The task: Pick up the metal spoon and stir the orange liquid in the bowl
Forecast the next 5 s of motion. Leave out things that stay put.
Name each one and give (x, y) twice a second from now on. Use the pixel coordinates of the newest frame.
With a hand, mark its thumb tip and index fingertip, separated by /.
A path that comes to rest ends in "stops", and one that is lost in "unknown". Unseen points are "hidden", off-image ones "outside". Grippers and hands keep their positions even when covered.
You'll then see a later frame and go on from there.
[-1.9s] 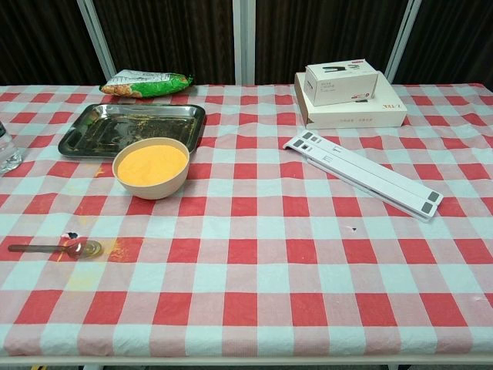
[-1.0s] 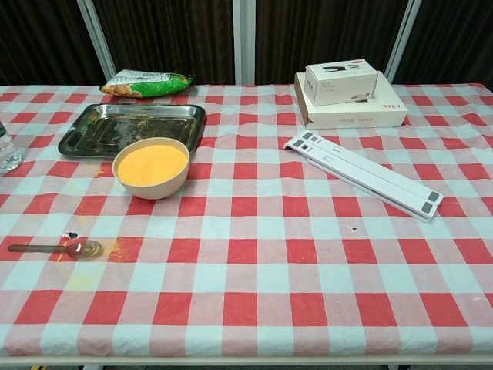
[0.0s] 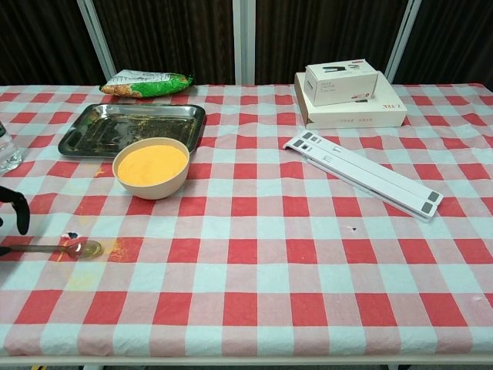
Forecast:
metal spoon: (58, 249) (58, 249) (57, 249) (54, 231) (77, 175) (106, 153) (116, 156) (117, 160) (117, 160) (116, 162) (117, 147)
left robot hand: (9, 249)/(23, 232) (23, 251)/(34, 239) (27, 250)/(35, 240) (26, 231)/(32, 222) (49, 174)/(55, 165) (79, 150)/(85, 143) (88, 148)/(99, 140) (92, 150)/(106, 139) (94, 157)/(103, 149) (94, 161)/(101, 154) (96, 145)/(102, 138)

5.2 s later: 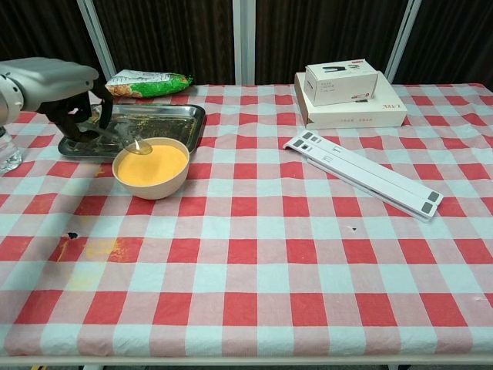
metal spoon: (118, 137) (127, 138) (126, 136) (131, 153) (128, 141) (124, 141) (125, 150) (125, 143) (121, 131) (120, 133) (125, 132)
left robot hand: (97, 134)/(102, 127) (104, 122)/(112, 116) (105, 120)/(115, 113) (116, 145)/(124, 138) (107, 127)/(114, 121) (105, 127)/(114, 120) (109, 142)/(117, 135) (105, 133)/(112, 126) (100, 118)/(108, 110) (103, 117)/(113, 109) (114, 118)/(126, 110)

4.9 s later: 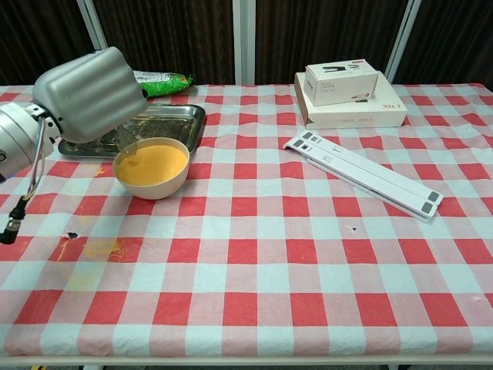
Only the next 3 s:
metal spoon: (125, 134) (126, 125) (131, 123) (129, 111) (124, 119) (128, 136) (128, 136)
left robot hand: (113, 120)/(125, 113) (117, 112)/(128, 105) (114, 107)/(123, 100) (108, 100)/(114, 94) (102, 106)/(108, 99) (96, 99)/(106, 83) outside

